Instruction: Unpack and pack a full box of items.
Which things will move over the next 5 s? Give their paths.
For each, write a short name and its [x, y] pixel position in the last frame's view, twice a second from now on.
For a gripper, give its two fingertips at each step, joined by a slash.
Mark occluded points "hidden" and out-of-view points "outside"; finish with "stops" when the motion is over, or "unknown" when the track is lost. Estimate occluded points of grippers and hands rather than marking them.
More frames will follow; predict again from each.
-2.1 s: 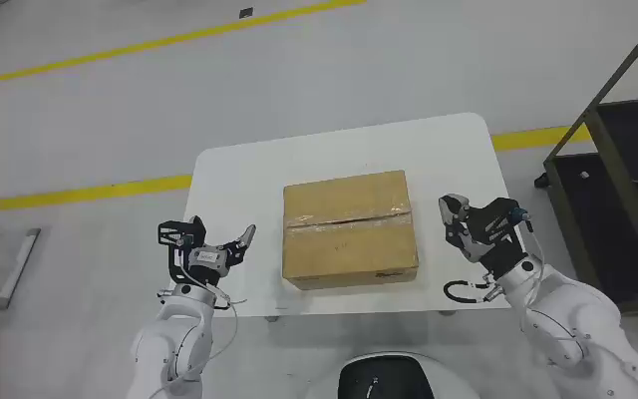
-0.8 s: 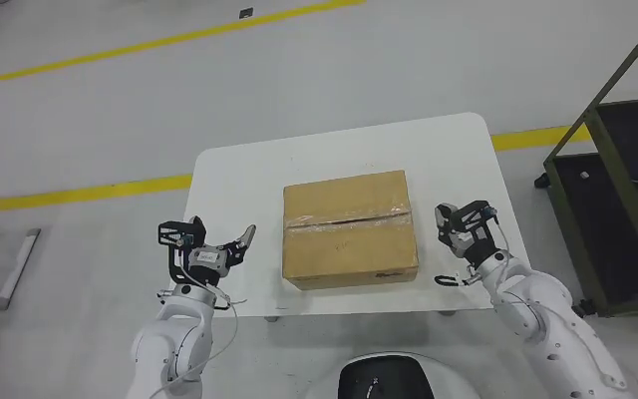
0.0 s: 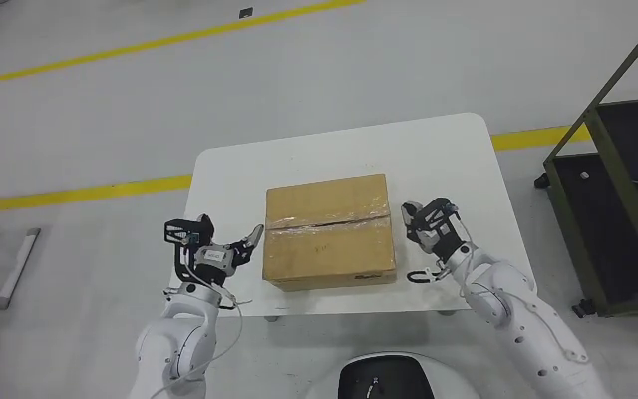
robot's left gripper: [203, 218]/[265, 228] [271, 209]/[330, 243] [271, 209]/[330, 243] [318, 210]/[371, 256] [347, 203]/[397, 251] [344, 195]/[392, 240] [343, 194]/[384, 236] [352, 207]/[376, 233] [353, 207]/[369, 224] [344, 198]/[344, 198] [269, 178]/[269, 178]
robot's right gripper: [401, 206]/[402, 206] [434, 204]/[435, 204] [390, 214]/[390, 213] [417, 206]/[418, 205] [452, 208]/[453, 208] [451, 210]/[451, 210] [450, 209]/[450, 209] [451, 208]/[451, 208] [449, 208]/[449, 208] [430, 199]/[430, 199] [377, 204]/[377, 204]

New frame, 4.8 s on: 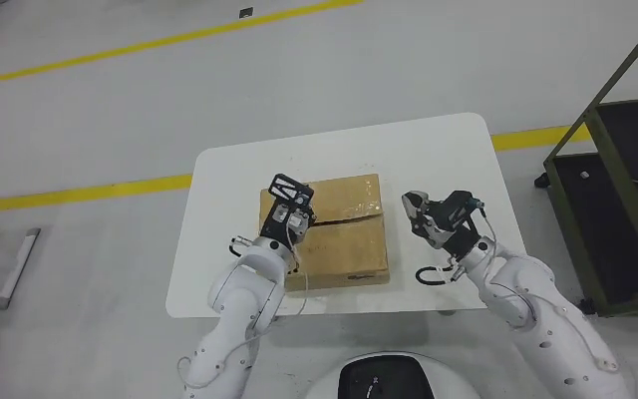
brown cardboard box: [323, 232] [323, 232] [323, 232] [323, 232] [323, 232] [323, 232] [323, 232] [323, 232] [324, 230] [331, 241] [333, 246]
robot's left gripper: [308, 188]/[308, 188] [220, 177]/[220, 177] [159, 183]/[160, 184] [111, 198]/[179, 194] [141, 199]/[213, 202] [287, 191]/[340, 229] [291, 186]/[334, 228] [288, 187]/[325, 230] [301, 184]/[323, 212] [325, 210]/[326, 211] [316, 165]/[343, 202]
robot's right gripper: [403, 195]/[403, 195] [368, 211]/[368, 211] [366, 211]/[366, 210] [369, 210]/[370, 209] [378, 204]/[378, 203] [424, 195]/[424, 194] [431, 197]/[431, 197] [431, 197]/[432, 197] [433, 199]/[434, 198] stops

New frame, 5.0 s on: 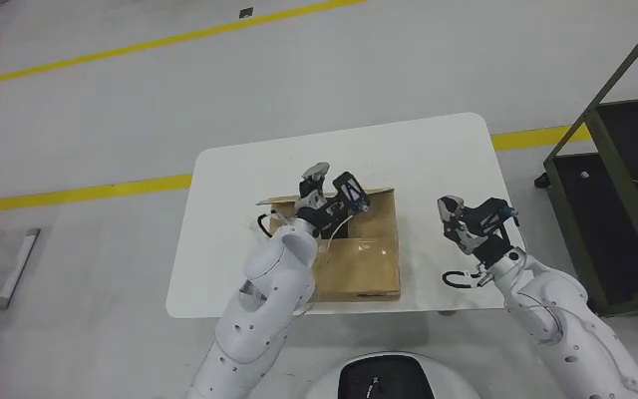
brown cardboard box: [333, 246] [333, 236] [333, 229] [333, 229] [333, 229] [333, 229] [333, 229] [331, 230] [331, 233] [329, 230] [327, 226]
robot's left gripper: [316, 161]/[344, 200] [328, 126]/[356, 175] [332, 136]/[356, 182] [310, 149]/[355, 192] [283, 193]/[336, 236] [283, 193]/[337, 236] [240, 191]/[301, 219] stops
robot's right gripper: [439, 199]/[439, 199] [442, 201]/[443, 201] [447, 201]/[448, 201] [435, 205]/[435, 204] [410, 229]/[415, 218] [404, 251]/[421, 205] [396, 250]/[403, 220] [381, 254]/[389, 230] [374, 269]/[378, 252] [370, 292]/[373, 271] [370, 255]/[370, 255]

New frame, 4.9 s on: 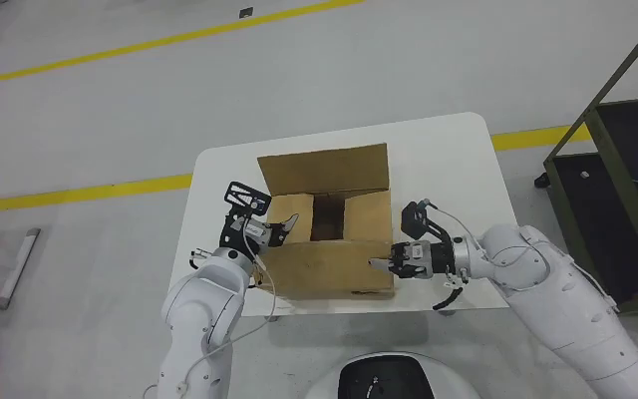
brown cardboard box: [327, 227] [327, 218] [330, 223] [332, 233] [332, 235] [335, 249] [335, 249] [335, 247] [335, 244] stops
robot's left gripper: [239, 192]/[300, 219] [241, 189]/[302, 218] [268, 196]/[320, 238] [279, 202]/[326, 252] [291, 220]/[333, 277] [267, 208]/[319, 255] [262, 204]/[316, 247] [262, 204]/[316, 247] [261, 204]/[316, 247] [265, 205]/[319, 248] [291, 209]/[340, 254]
robot's right gripper: [369, 262]/[369, 262] [375, 247]/[375, 247] [375, 262]/[379, 238] [408, 257]/[419, 194] [366, 253]/[371, 233] [370, 288]/[370, 288] [378, 218]/[378, 218] [360, 171]/[360, 170] [358, 157]/[358, 157] [353, 148]/[354, 147] [401, 186]/[401, 185]

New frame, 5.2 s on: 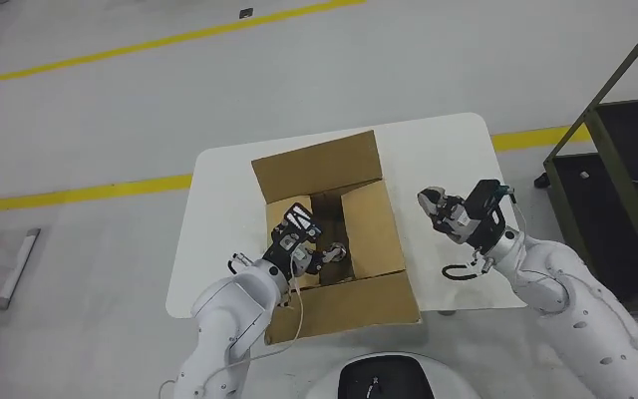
robot's left gripper: [291, 209]/[340, 254] [295, 218]/[341, 259] [284, 221]/[325, 254] [256, 215]/[306, 248] [182, 216]/[243, 241] [174, 235]/[233, 254] [184, 205]/[255, 224] [317, 213]/[372, 259] [330, 217]/[383, 264] [349, 238]/[390, 244] [339, 242]/[373, 235]
robot's right gripper: [417, 193]/[418, 193] [418, 203]/[419, 203] [389, 218]/[390, 218] [375, 225]/[376, 225] [374, 223]/[375, 223] [375, 223]/[376, 222] [412, 194]/[412, 194] [410, 222]/[411, 222] [403, 228]/[403, 228] stops

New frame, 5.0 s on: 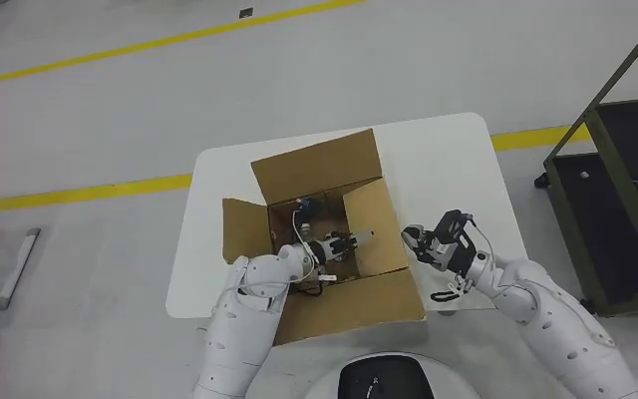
round metal flange: [338, 251] hidden hidden hidden hidden hidden hidden [329, 255] stops
robot's left gripper: [339, 241]/[373, 234] [344, 248]/[375, 238] [359, 233]/[391, 232] [405, 229]/[450, 257] [419, 240]/[466, 272] [414, 237]/[460, 268] [329, 214]/[383, 241] [305, 220]/[359, 244] [305, 220]/[359, 244] [280, 239]/[333, 253] [280, 241]/[332, 254]
robot's right gripper: [402, 232]/[402, 232] [397, 234]/[397, 234] [395, 236]/[404, 225] [455, 197]/[475, 181] [444, 186]/[460, 178] [427, 194]/[428, 194] [427, 196]/[427, 196] [422, 204]/[433, 198] [412, 213]/[426, 205] [420, 211]/[420, 211] [421, 211]/[421, 211]

